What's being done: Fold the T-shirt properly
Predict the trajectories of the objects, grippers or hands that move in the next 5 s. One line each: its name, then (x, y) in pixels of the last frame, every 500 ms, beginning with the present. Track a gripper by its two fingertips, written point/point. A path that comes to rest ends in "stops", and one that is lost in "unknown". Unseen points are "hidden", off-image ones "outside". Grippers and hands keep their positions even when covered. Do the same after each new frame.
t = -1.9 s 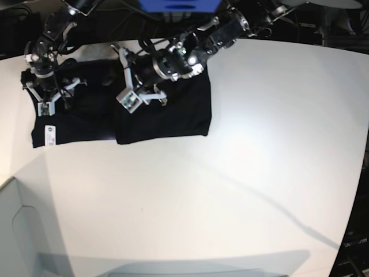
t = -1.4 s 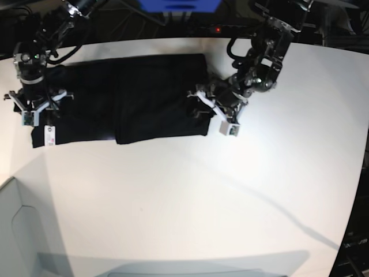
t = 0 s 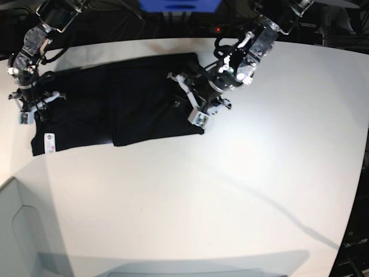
black T-shirt with sun print: (118, 102) (122, 101) (125, 100) (136, 98) (149, 98) (157, 97) (157, 97) (157, 97) (157, 97) (157, 97) (160, 97)
robot's left gripper: (189, 107)/(176, 101) (221, 118)/(206, 114) (215, 116)/(201, 115) (215, 117)/(201, 116) (229, 113)/(215, 112) (271, 108)/(257, 111) (298, 112)/(285, 117) (300, 117)/(287, 122) (322, 118)/(310, 125) (303, 117)/(293, 124) (307, 115)/(296, 121)
robot's right gripper: (51, 114)/(49, 114) (39, 126)/(37, 126) (77, 132)/(75, 133) (200, 104)/(198, 106) (207, 99)/(203, 103) (189, 99)/(174, 114) (191, 97)/(175, 112) (226, 84)/(213, 103) (195, 123)/(179, 139) (166, 96)/(149, 110) (204, 106)/(190, 120)

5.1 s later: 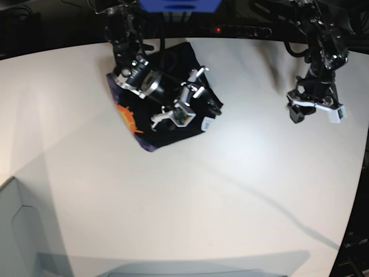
black T-shirt with sun print: (163, 98) (179, 103) (179, 103) (179, 103) (179, 103) (179, 103) (182, 101) (185, 100) (185, 100) (185, 100) (179, 107)
robot's left gripper: (308, 115)/(297, 121) (306, 112)/(295, 119) (306, 114)/(295, 121) (306, 114)/(295, 121) (306, 115)/(295, 122) (307, 116)/(296, 123) (307, 116)/(296, 123) (307, 114)/(296, 121) (275, 85)/(265, 92) (233, 86)/(221, 91) (217, 111)/(210, 115)
robot's right gripper: (218, 111)/(205, 126) (235, 102)/(223, 118) (233, 96)/(226, 105) (228, 79)/(213, 99) (171, 99)/(150, 113) (179, 85)/(163, 98) (191, 72)/(189, 74) (205, 50)/(191, 68) (179, 72)/(164, 91) (170, 98)/(153, 117) (152, 120)/(133, 135)

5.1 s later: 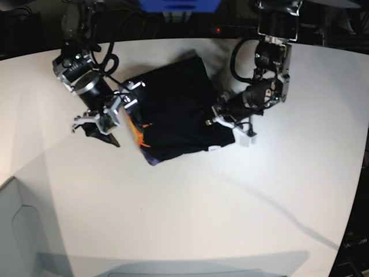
black T-shirt with sun print: (176, 111) (155, 128) (150, 127) (150, 127) (150, 127) (150, 127) (150, 127) (152, 127) (158, 120) stops
robot's left gripper: (210, 121)/(205, 123) (179, 153)/(178, 153) (201, 164)/(174, 161) (205, 126)/(177, 122) (196, 110)/(169, 103) (188, 115)/(162, 110) (181, 121)/(157, 118) (181, 117)/(180, 117) (194, 94)/(193, 93) (214, 88)/(195, 85) (217, 105)/(199, 104)
robot's right gripper: (145, 129)/(124, 142) (132, 133)/(112, 143) (131, 140)/(111, 150) (128, 142)/(108, 152) (128, 140)/(108, 150) (119, 138)/(99, 145) (119, 138)/(99, 146) (116, 142)/(96, 149) (117, 142)/(97, 150) stops

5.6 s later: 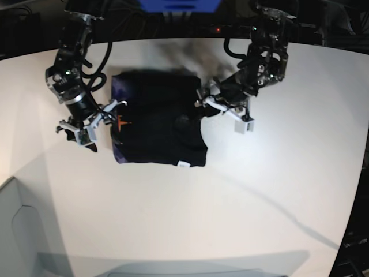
black T-shirt with sun print: (159, 118) (159, 118) (148, 127) (130, 129) (123, 129) (123, 129) (124, 128) (123, 125) stops
robot's left gripper: (209, 115)/(193, 120) (201, 118)/(186, 124) (186, 126)/(183, 126) (146, 145)/(145, 142) (131, 166)/(130, 149) (151, 216)/(143, 196) (290, 180)/(271, 172) (322, 149)/(303, 146) (314, 137)/(295, 134) (315, 125)/(296, 123) (330, 92)/(311, 92)
robot's right gripper: (120, 141)/(100, 149) (120, 142)/(100, 150) (107, 151)/(86, 157) (67, 164)/(47, 165) (62, 152)/(42, 152) (61, 151)/(60, 151) (86, 112)/(85, 112) (79, 125)/(79, 126) (120, 105)/(119, 105) (136, 149)/(135, 150) (150, 168)/(150, 169)

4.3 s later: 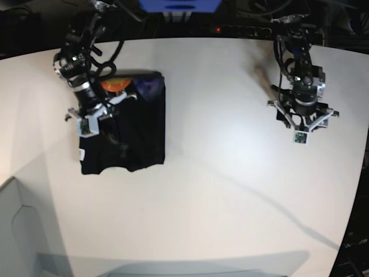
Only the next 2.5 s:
robot's left gripper: (311, 131)/(292, 128) (324, 107)/(305, 106) (331, 72)/(313, 75) (326, 14)/(326, 14) (265, 9)/(265, 9) (259, 12)/(259, 12)
robot's right gripper: (118, 138)/(117, 138) (149, 161)/(148, 161) (116, 180)/(115, 181) (54, 75)/(53, 75) (109, 11)/(109, 11) (119, 21)/(119, 21)

